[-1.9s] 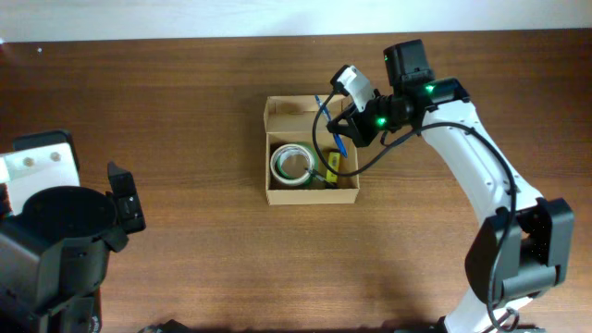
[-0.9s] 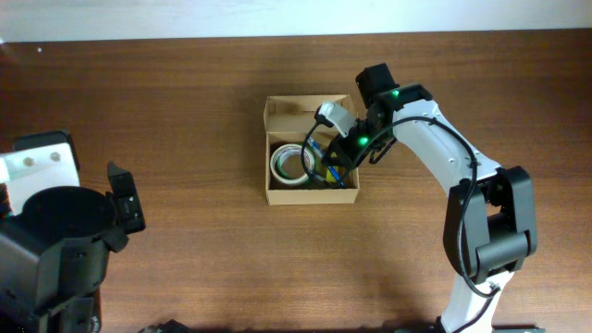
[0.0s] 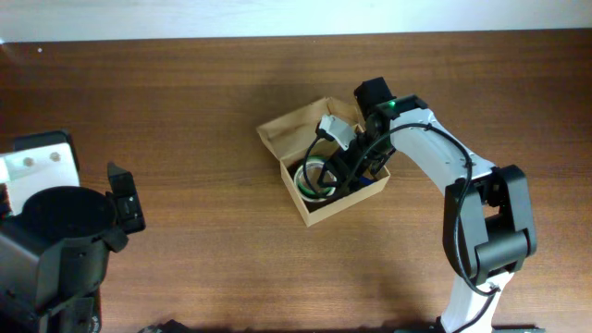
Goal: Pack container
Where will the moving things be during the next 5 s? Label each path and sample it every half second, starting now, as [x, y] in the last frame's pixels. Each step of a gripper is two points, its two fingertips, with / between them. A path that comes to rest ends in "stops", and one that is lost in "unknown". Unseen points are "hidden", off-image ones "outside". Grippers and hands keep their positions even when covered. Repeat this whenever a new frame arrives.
blue pen: [348, 175] [346, 174] [346, 172] [346, 172] [346, 172] [340, 173] [330, 175] [318, 178] [310, 179] [305, 180] [301, 182]
cardboard box with hinged lid: [324, 160] [324, 158] [324, 158] [324, 158] [324, 158] [318, 158] [308, 158] [300, 159] [292, 159] [287, 159] [281, 160]
white tape roll: [314, 180] [314, 180] [314, 181] [314, 181] [314, 181] [308, 182] [296, 183] [283, 183] [274, 183] [268, 183] [262, 183]
green tape roll: [315, 177] [315, 177] [315, 177] [315, 177] [315, 177] [309, 176] [299, 175] [289, 175] [280, 175] [275, 175] [269, 175]
yellow highlighter: hidden [351, 167] [351, 167] [351, 167] [351, 167] [344, 169] [335, 171] [325, 173] [318, 175] [313, 176] [308, 178]
robot's right gripper: [321, 184]/[336, 167] [317, 170]/[335, 154] [337, 112]/[353, 105] [441, 118]/[442, 118] [421, 161]/[421, 161] [398, 177]/[398, 177] [365, 184]/[365, 184] [355, 183]/[356, 183] [343, 183]/[343, 183] [339, 176]/[339, 176] [331, 176]/[331, 176]

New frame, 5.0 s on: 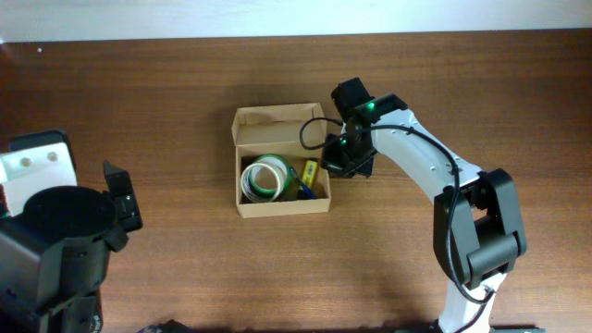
robot's left gripper: [12, 190]/[105, 169] [12, 190]/[105, 169] [56, 186]/[129, 175] [93, 182]/[111, 174] [127, 168]/[127, 168] [160, 131]/[160, 131] [209, 141]/[209, 141] [222, 135]/[222, 135] [244, 135]/[244, 135] stops
robot's right gripper: [331, 176]/[331, 176] [329, 176]/[330, 176] [386, 181]/[406, 183] [425, 175]/[445, 178] [435, 155]/[442, 155] [398, 134]/[398, 134] [369, 147]/[369, 147] [341, 155]/[341, 155] [330, 159]/[330, 159] [332, 150]/[332, 150] [341, 131]/[341, 131]

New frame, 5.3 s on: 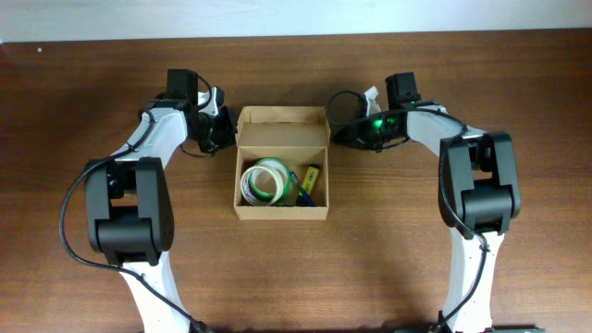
cardboard box with hinged lid: [282, 163] [282, 162] [284, 155] [284, 150] [283, 150] [282, 158] [282, 167] [282, 177] [282, 182] stops
robot's left gripper: [244, 136]/[244, 136] [244, 133]/[244, 133] [250, 128]/[250, 128] [240, 121]/[240, 121] [237, 117]/[237, 117] [241, 114]/[241, 114] [246, 119]/[246, 119] [254, 149]/[254, 149] [247, 170]/[247, 170] [179, 147]/[179, 147] [122, 168]/[122, 168]
robot's right gripper: [336, 140]/[336, 140] [325, 138]/[326, 138] [320, 133]/[320, 133] [319, 128]/[320, 128] [322, 120]/[322, 120] [324, 99]/[324, 99] [326, 92]/[326, 92] [326, 89]/[325, 90] [300, 101]/[299, 102] [273, 204]/[273, 204] [310, 215]/[310, 215]

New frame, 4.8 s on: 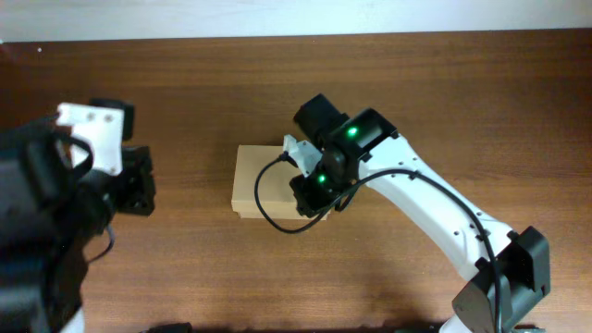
robot's left gripper: [146, 153]/[146, 153] [101, 198]/[101, 198] [103, 210]/[103, 210] [109, 222]/[109, 222] [110, 227]/[110, 227] [103, 221]/[109, 221] [71, 240]/[76, 240] outside outside outside outside
robot's right gripper: [301, 213]/[301, 213] [317, 210]/[318, 210] [292, 195]/[292, 195] [278, 210]/[278, 209] [280, 213]/[281, 213] [315, 151]/[315, 151] [464, 111]/[464, 111] outside [566, 271]/[566, 271] [528, 273]/[528, 273] [526, 273]/[527, 273]

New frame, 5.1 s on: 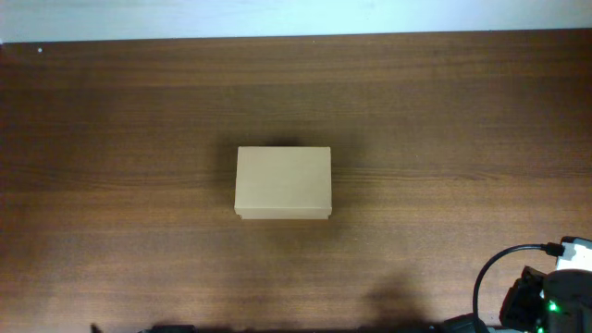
robot's left gripper: outside/[93, 331] [53, 294]/[110, 257] [93, 244]/[148, 221] [126, 227]/[176, 210] [136, 230]/[183, 215] stops
robot's right gripper: [526, 272]/[527, 273] [526, 272]/[527, 273] [526, 272]/[526, 273] [523, 273]/[524, 273] [523, 273]/[523, 273] [523, 273]/[523, 273] [523, 271]/[523, 271] [517, 269]/[528, 271] [489, 263]/[555, 277] [491, 199]/[558, 210] [480, 198]/[545, 205]

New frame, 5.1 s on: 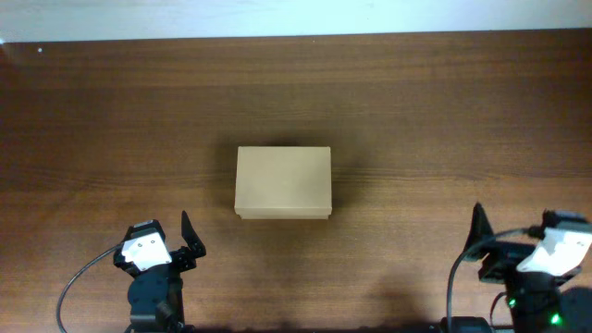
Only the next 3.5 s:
robot's right gripper: [479, 205]/[544, 211] [444, 202]/[498, 202] [432, 207]/[482, 206] [423, 211]/[472, 208] stops

